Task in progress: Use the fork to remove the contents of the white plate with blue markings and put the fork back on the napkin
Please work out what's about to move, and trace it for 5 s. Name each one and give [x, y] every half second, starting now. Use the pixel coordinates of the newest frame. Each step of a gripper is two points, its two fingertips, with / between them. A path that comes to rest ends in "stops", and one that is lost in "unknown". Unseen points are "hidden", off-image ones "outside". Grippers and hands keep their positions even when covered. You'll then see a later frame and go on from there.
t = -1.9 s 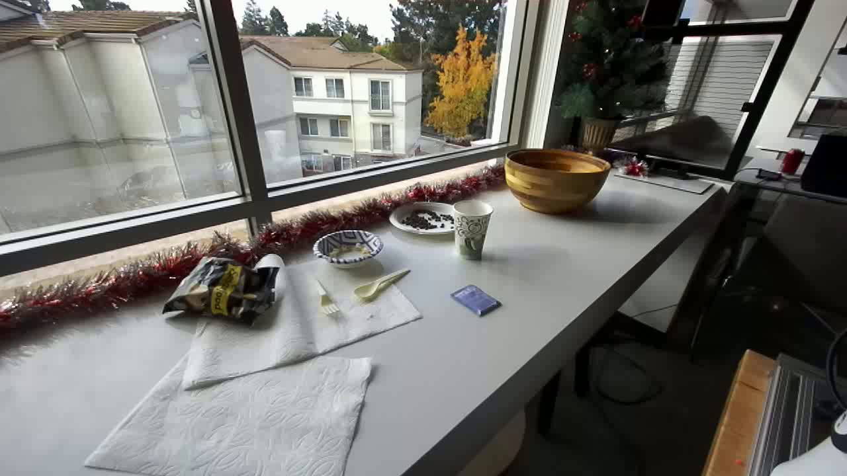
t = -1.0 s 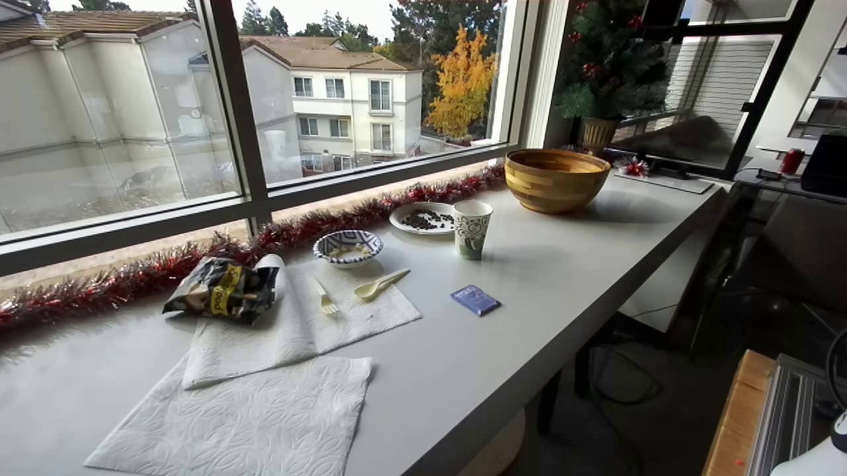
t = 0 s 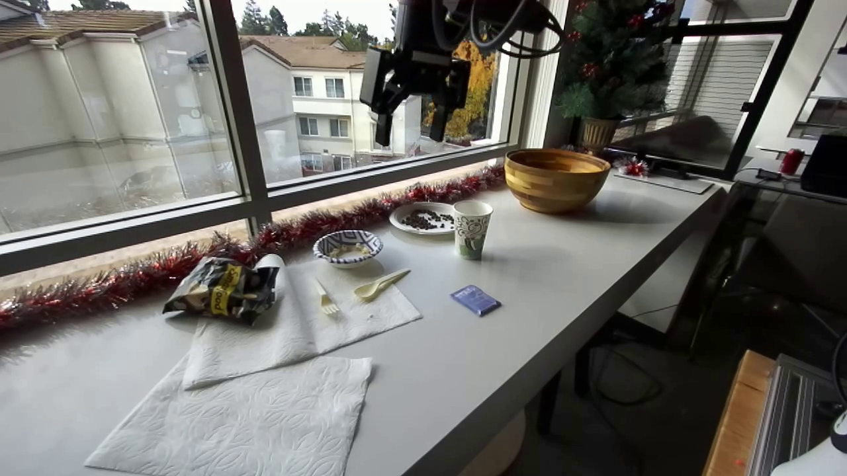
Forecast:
gripper: [435, 140]/[386, 144] [359, 182]/[308, 191] [357, 213]/[307, 228] [363, 216]/[312, 230] [362, 224]/[313, 231] [356, 264]/[306, 270] [349, 268]/[299, 275] [357, 275]/[308, 283] [351, 283]/[304, 290] [337, 292]/[309, 296] [327, 297]/[319, 298]

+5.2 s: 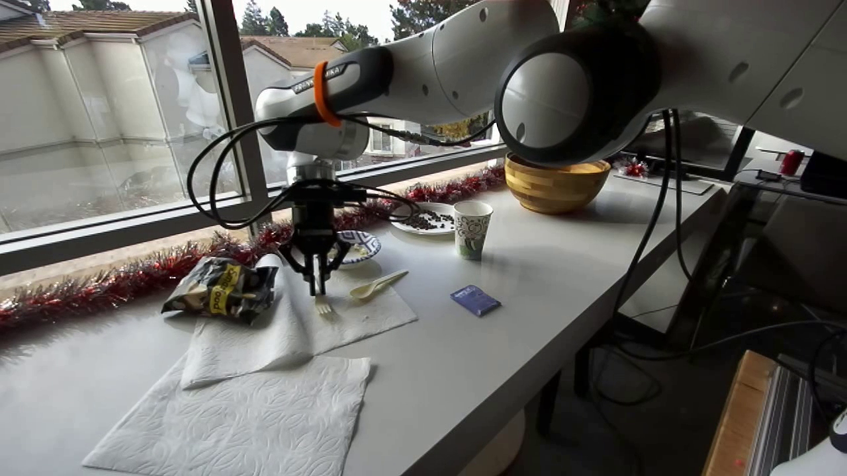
pale yellow plastic fork: [320, 297] [287, 260] [259, 218] [268, 196] [300, 160] [314, 152] hidden hidden hidden hidden hidden
gripper: [325, 295]/[318, 296] [290, 260]/[283, 260] [266, 215]/[260, 214] [274, 188]/[268, 188] [300, 148]/[294, 148] [315, 135]/[309, 135] [315, 175]/[310, 176] [326, 181]/[321, 182] [315, 204]/[309, 205] [321, 208]/[315, 209] [328, 219]/[322, 220]

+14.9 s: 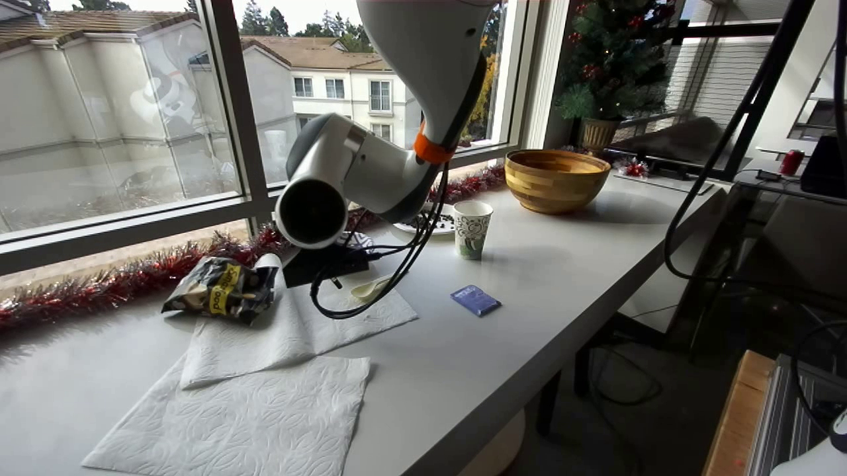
gripper: [311, 222]/[306, 224] [318, 227]/[312, 229] [318, 228]/[313, 229] [318, 229]/[313, 230] [318, 229]/[313, 231] [319, 229]/[313, 230] [323, 223]/[318, 224] [320, 209]/[315, 210] [324, 192]/[318, 193] [340, 220]/[334, 221] [341, 224]/[336, 225]

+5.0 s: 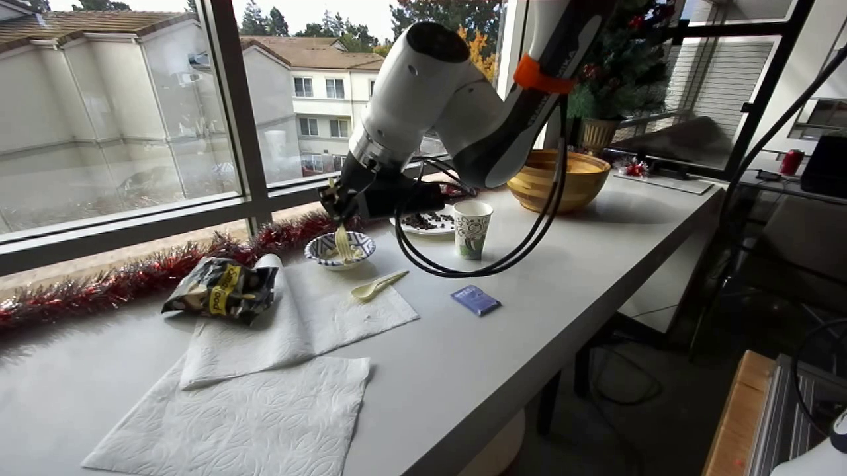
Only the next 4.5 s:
pale yellow plastic fork: [340, 230] [345, 227] [351, 224] [354, 224] [352, 232] [345, 260] [342, 278] [337, 294] [336, 298] [334, 301]
piece of popcorn: [348, 257] [353, 253] [358, 249] [361, 247] [359, 251] [353, 275] [350, 293] [347, 307] [345, 311] [343, 315]
gripper: [341, 224]/[336, 225] [363, 254]/[358, 255] [357, 254]/[351, 254] [359, 208]/[353, 207] [358, 221]/[351, 221] [346, 254]/[339, 254] [342, 270]/[336, 271] [338, 285]/[332, 286] [337, 294]/[331, 295] [338, 282]/[311, 286]

